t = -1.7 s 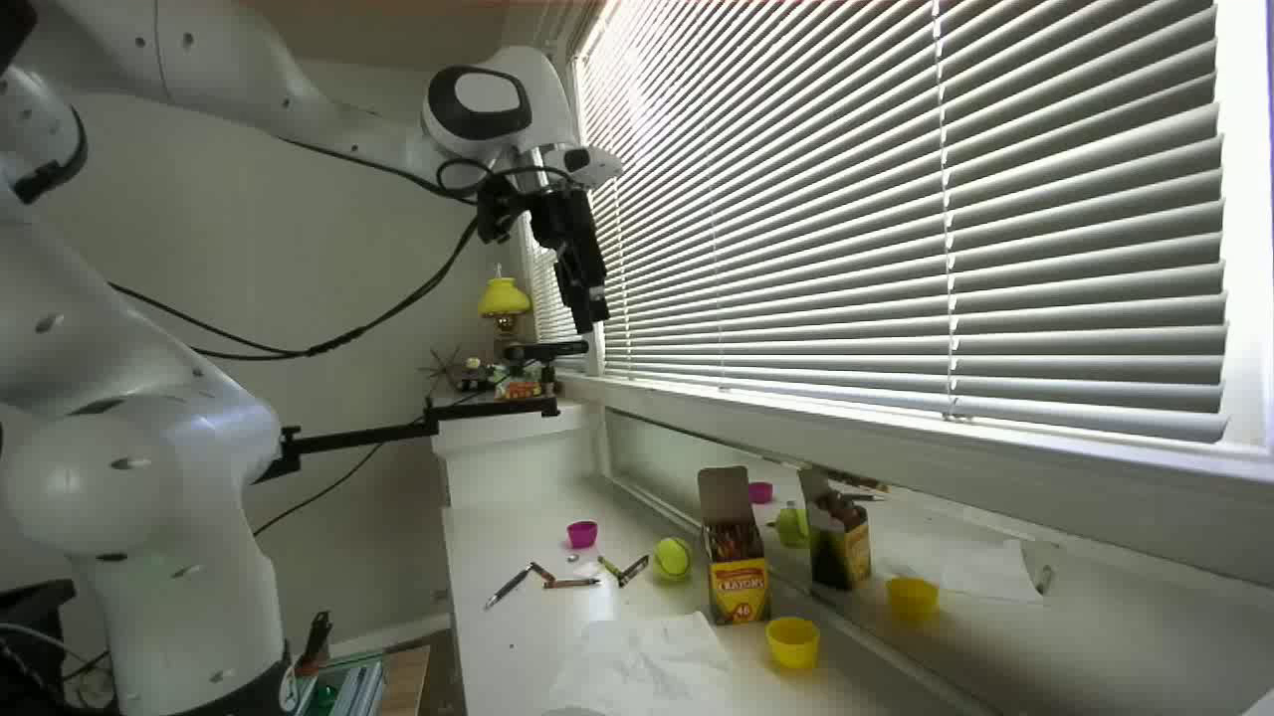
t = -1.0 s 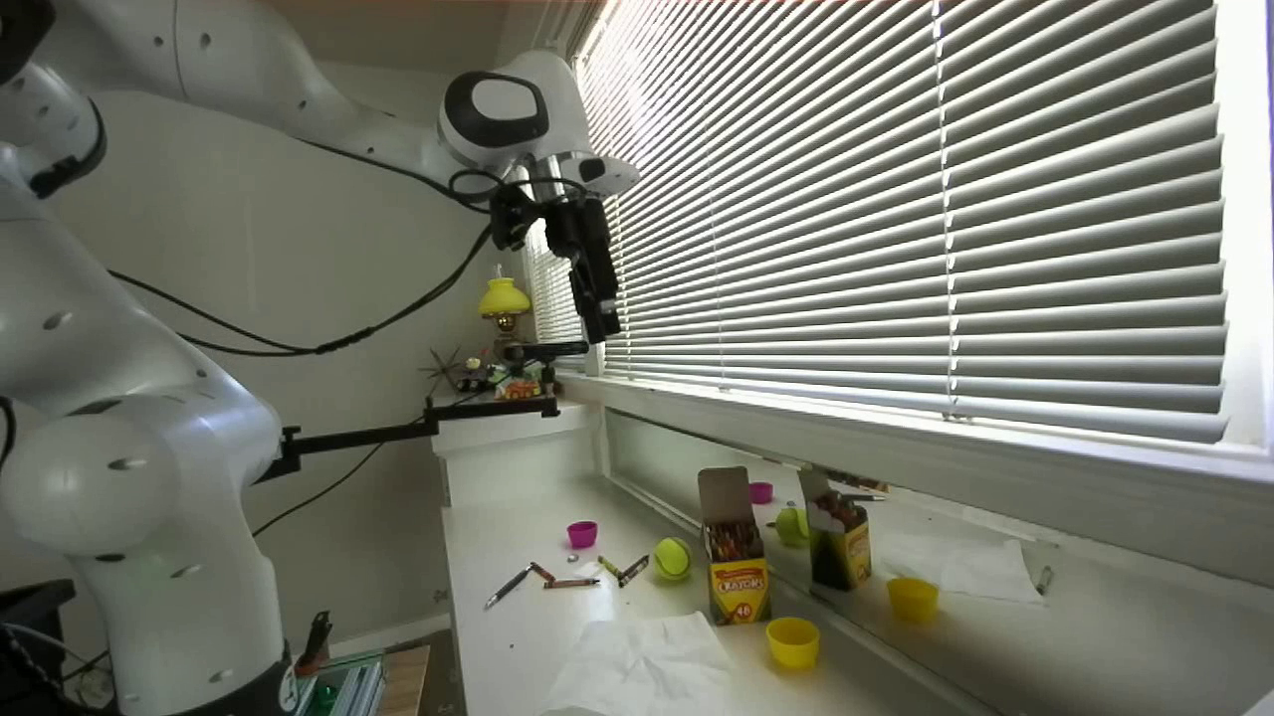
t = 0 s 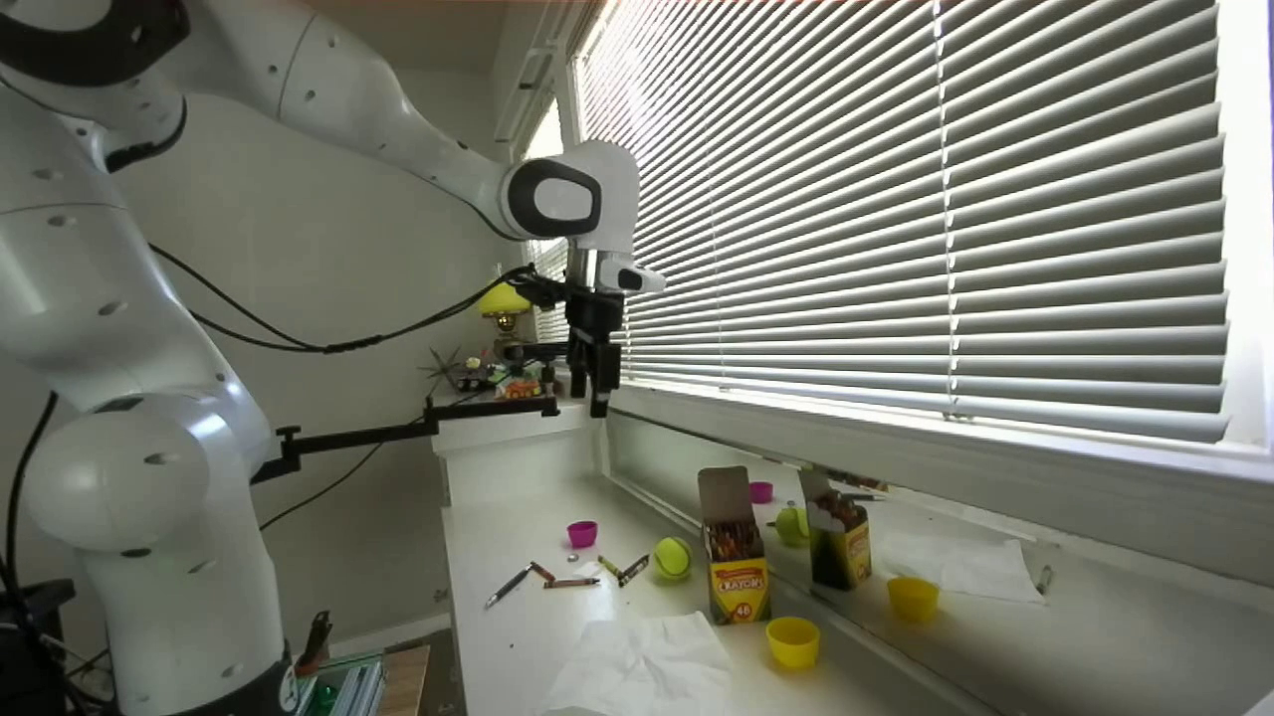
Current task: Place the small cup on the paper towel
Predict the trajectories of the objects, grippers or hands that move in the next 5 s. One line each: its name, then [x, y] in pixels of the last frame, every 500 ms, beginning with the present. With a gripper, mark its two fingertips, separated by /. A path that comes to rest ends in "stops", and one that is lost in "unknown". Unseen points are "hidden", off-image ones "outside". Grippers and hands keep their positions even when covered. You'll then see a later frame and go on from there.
gripper: [597, 416]/[579, 398] [615, 398]/[594, 382] [636, 402]/[607, 391] [627, 440]/[598, 429] [617, 456]/[588, 444] [610, 470]/[583, 454] [586, 506]/[561, 487] [581, 529]/[556, 510] [592, 529]/[567, 512] [595, 533]/[574, 518] [588, 536]/[577, 528]

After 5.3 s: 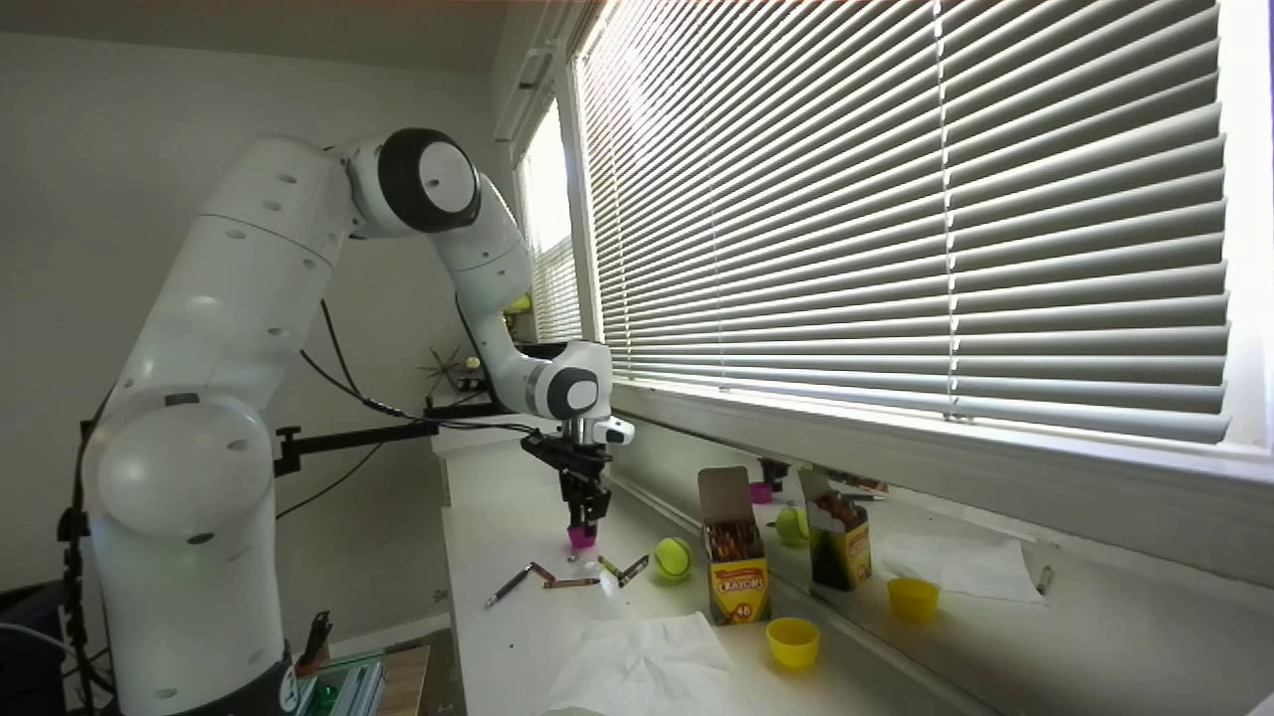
small magenta cup: [581, 535] [581, 535] [581, 535] [581, 535] [581, 525] [580, 513] [579, 510] [578, 523] [577, 536] [601, 556] [633, 580]
gripper: [590, 535]/[577, 526] [597, 531]/[587, 524] [595, 533]/[584, 525] [591, 537]/[587, 534] [588, 530]/[587, 529] [581, 516]/[579, 515] [591, 506]/[590, 505] [584, 510]/[583, 509] [571, 536]/[572, 534] [596, 558]/[597, 555] [623, 584]/[624, 582]

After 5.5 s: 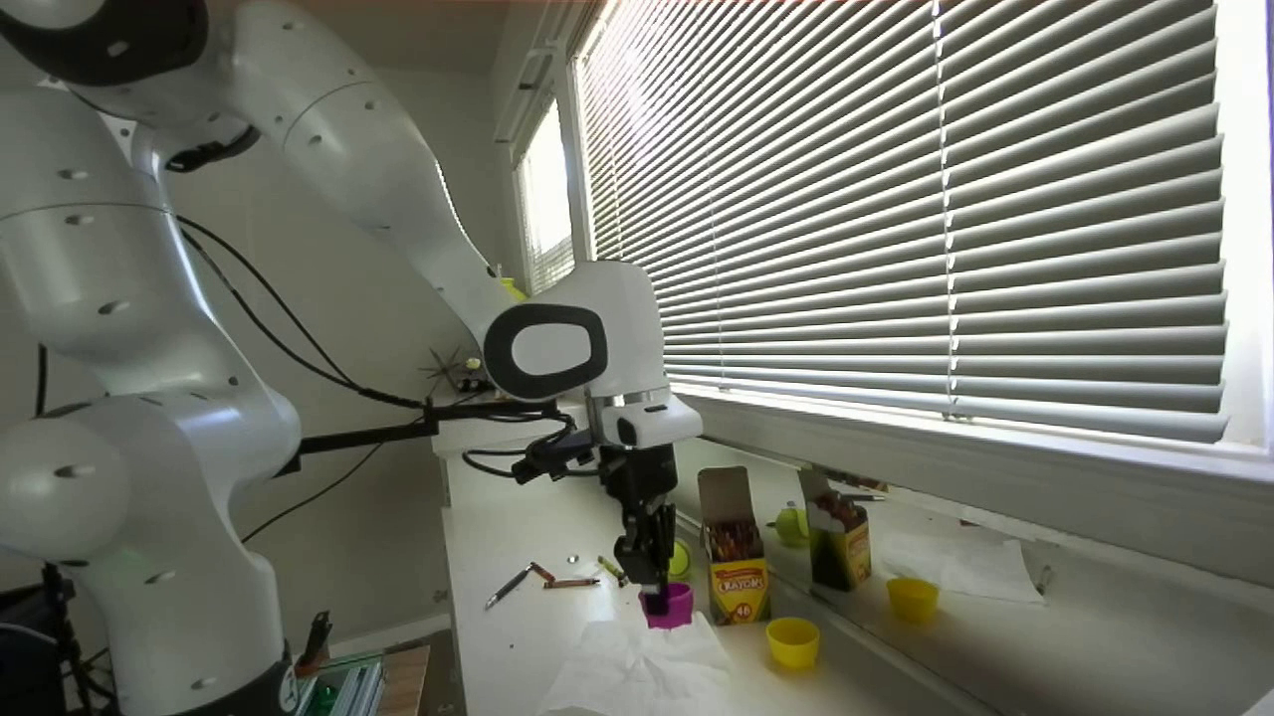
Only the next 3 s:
small magenta cup: [667, 605] [695, 634] [724, 663] [751, 690] stops
gripper: [657, 611]/[659, 609] [694, 647]/[696, 643] [730, 683]/[732, 680] [739, 702]/[741, 697] [705, 641]/[715, 610] [592, 511]/[594, 491] [583, 500]/[583, 483]

